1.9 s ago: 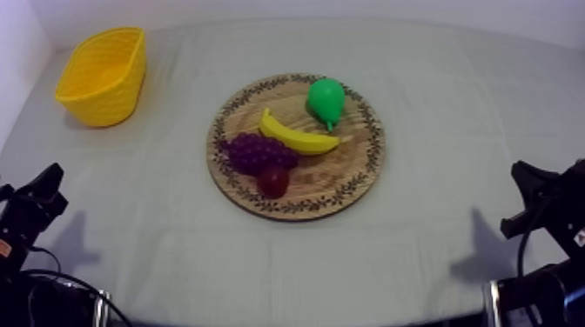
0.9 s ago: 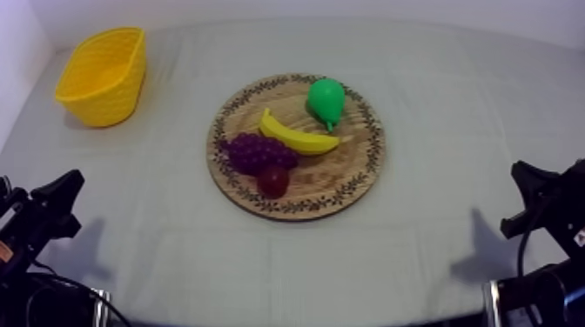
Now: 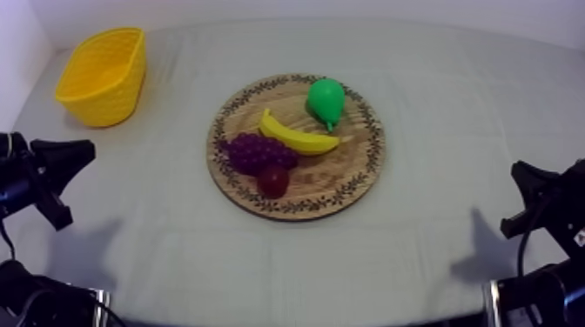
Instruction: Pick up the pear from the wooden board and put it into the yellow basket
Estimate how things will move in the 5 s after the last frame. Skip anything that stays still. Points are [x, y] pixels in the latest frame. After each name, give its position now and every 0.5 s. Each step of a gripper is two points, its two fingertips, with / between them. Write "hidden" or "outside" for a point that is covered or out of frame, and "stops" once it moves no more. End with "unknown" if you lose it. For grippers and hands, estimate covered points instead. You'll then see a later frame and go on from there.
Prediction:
robot's left gripper: [94, 152]/[94, 152] [122, 116]/[122, 116] [185, 81]/[185, 81] [244, 49]/[244, 49] [276, 35]/[276, 35] [314, 44]/[314, 44] [309, 56]/[334, 52] [288, 69]/[341, 62] [286, 81]/[339, 76] [296, 96]/[344, 94] [304, 102]/[343, 101]

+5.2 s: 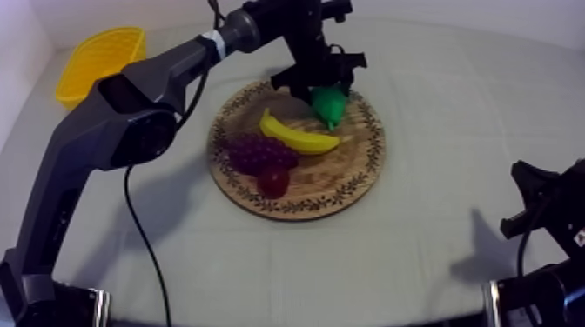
green pear: [329, 101] [326, 87] [312, 51] [252, 37] [176, 33] [97, 30] [81, 41] [96, 53] [104, 64] [118, 71] [111, 85]
robot's left gripper: [305, 103]/[340, 102] [302, 87]/[338, 86] [284, 55]/[326, 51] [230, 44]/[271, 37] [152, 38]/[189, 26] [77, 39]/[108, 23] [59, 50]/[87, 34] [80, 62]/[106, 50] [93, 73]/[119, 62] [87, 80]/[123, 63] [89, 69]/[112, 59]

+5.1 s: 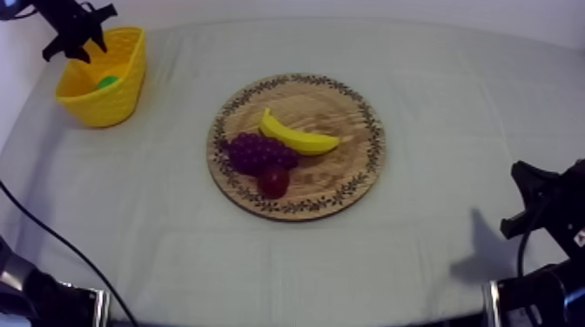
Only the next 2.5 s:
robot's left gripper: [88, 65]/[108, 56] [79, 46]/[84, 44] [65, 66]/[65, 66] [55, 129]/[55, 129] [60, 176]/[60, 176] [64, 171]/[64, 171]

